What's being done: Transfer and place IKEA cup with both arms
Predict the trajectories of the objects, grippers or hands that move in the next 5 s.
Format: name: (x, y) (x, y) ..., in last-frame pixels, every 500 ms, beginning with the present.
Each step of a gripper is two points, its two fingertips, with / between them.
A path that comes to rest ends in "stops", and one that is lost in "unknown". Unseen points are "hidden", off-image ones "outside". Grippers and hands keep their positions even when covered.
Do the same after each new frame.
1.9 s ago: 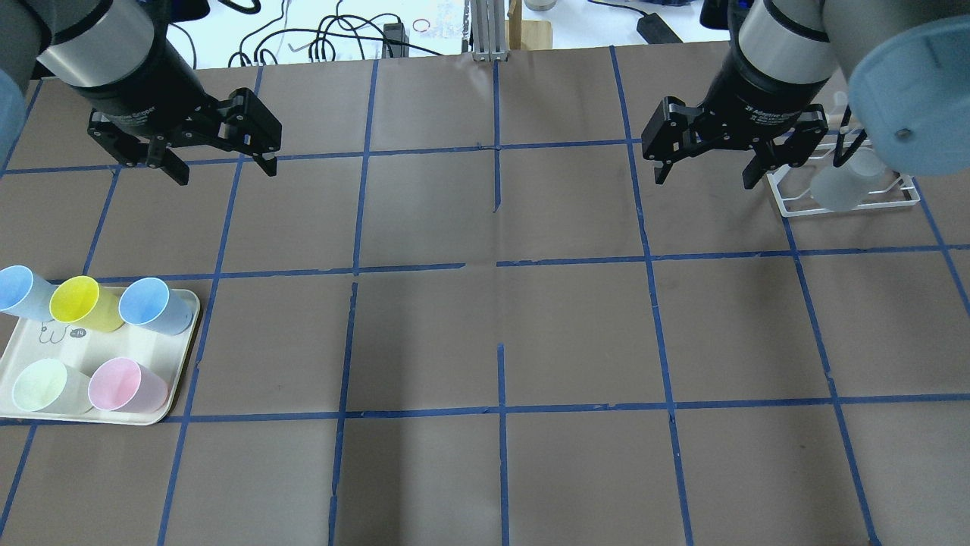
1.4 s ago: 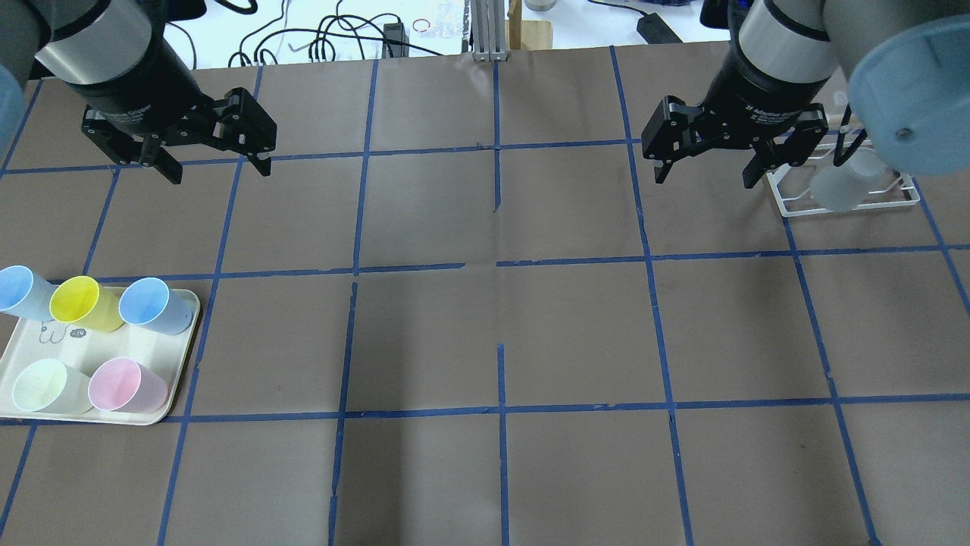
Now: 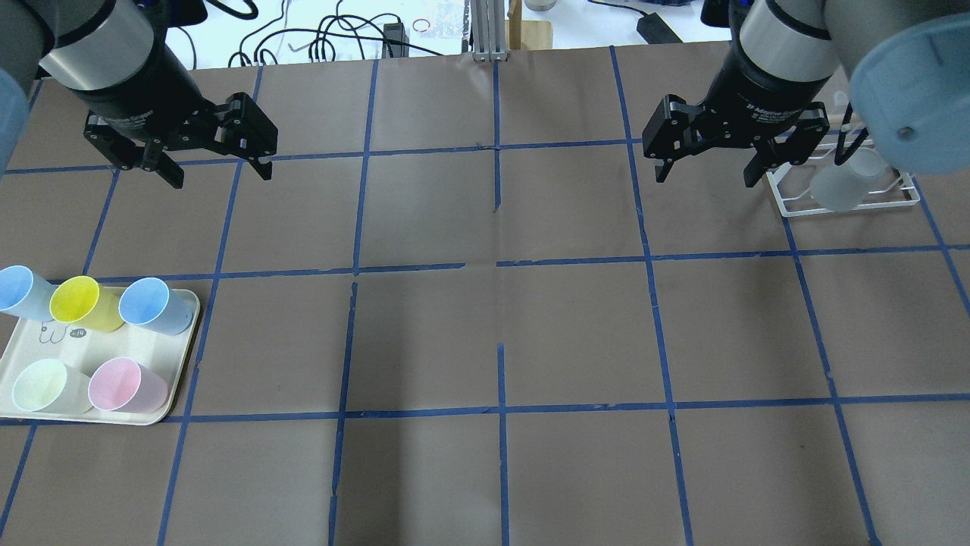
robot's right gripper: (660, 174)/(740, 179) (661, 173)/(741, 177) (661, 172)/(741, 176) (661, 173)/(741, 177) (661, 172)/(741, 177) (665, 182)/(743, 183) (738, 168)/(809, 164) (838, 141)/(908, 132) (843, 162)/(906, 154) (832, 167)/(891, 160) (831, 169)/(881, 163)

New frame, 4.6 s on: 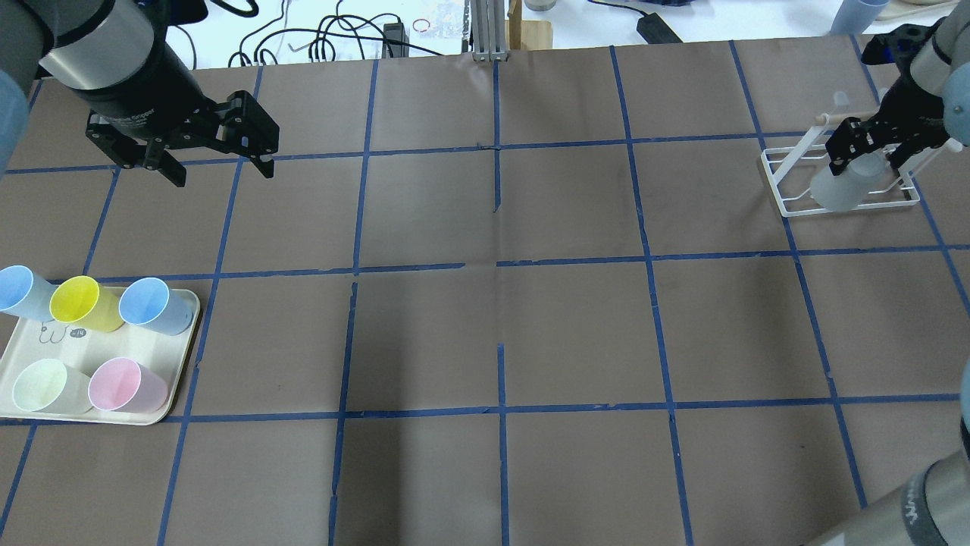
pale grey plastic cup: (847, 179) (848, 177) (858, 165) (852, 147) (750, 131) (619, 77) (506, 63) (458, 99) (441, 117) stops
robot's left gripper: (186, 180)/(267, 171) (186, 180)/(267, 172) (187, 178)/(267, 169) (197, 177)/(277, 167) (181, 177)/(261, 166) (182, 213)/(231, 179) (278, 239)/(292, 193) (368, 211)/(365, 155) (411, 192)/(399, 128) (422, 181)/(405, 114) (426, 186)/(410, 122)
robot's right gripper: (831, 167)/(889, 161) (832, 169)/(878, 164) (841, 155)/(884, 150) (851, 128)/(897, 125) (746, 118)/(778, 134) (633, 42)/(642, 92) (524, 33)/(529, 91) (480, 72)/(489, 128) (462, 89)/(473, 144) stops

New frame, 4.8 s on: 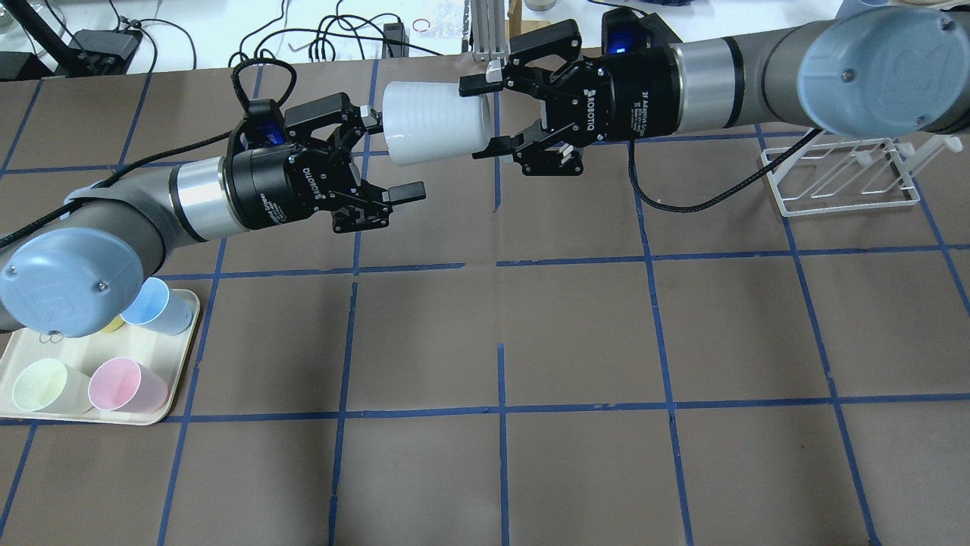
pale grey plastic cup: (435, 121) (435, 121) (436, 121) (437, 117) (439, 133) (375, 189) (279, 255) (111, 295) hidden hidden hidden
robot's left gripper: (426, 185)/(409, 118) (428, 177)/(416, 129) (428, 155)/(425, 142) (426, 141)/(426, 139) (424, 147)/(424, 145) (389, 222)/(389, 220) (256, 259)/(257, 258) (78, 289)/(80, 289) outside outside outside
robot's right gripper: (459, 91)/(470, 146) (458, 90)/(470, 146) (458, 91)/(470, 147) (461, 86)/(474, 152) (471, 63)/(488, 147) (554, 60)/(579, 138) (634, 146)/(686, 184) (673, 185)/(746, 192) (674, 179)/(748, 180) (678, 168)/(753, 169) (680, 167)/(756, 168)

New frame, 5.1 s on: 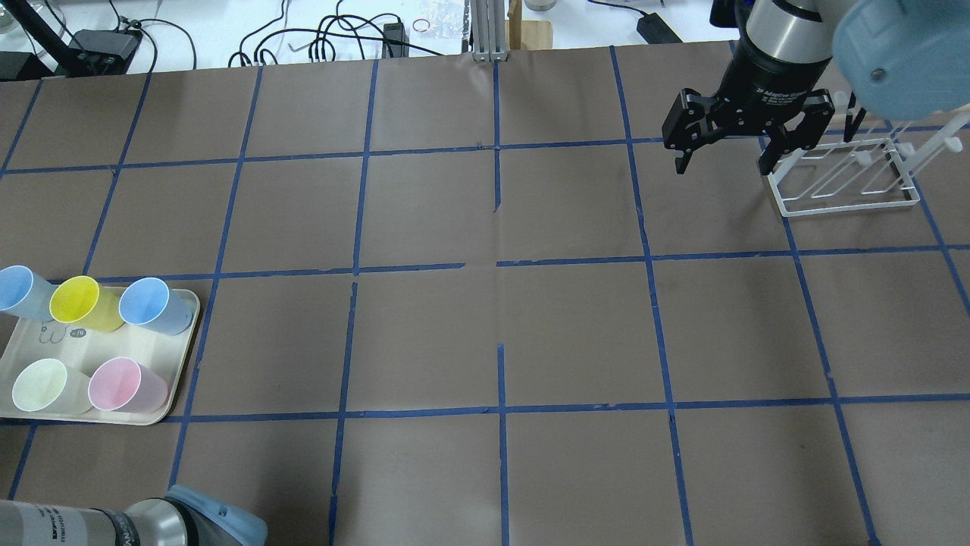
robot's left gripper: outside outside outside outside outside outside outside outside/(5, 252) (106, 192)/(180, 188) (204, 193)/(283, 186) (214, 187)/(295, 181)

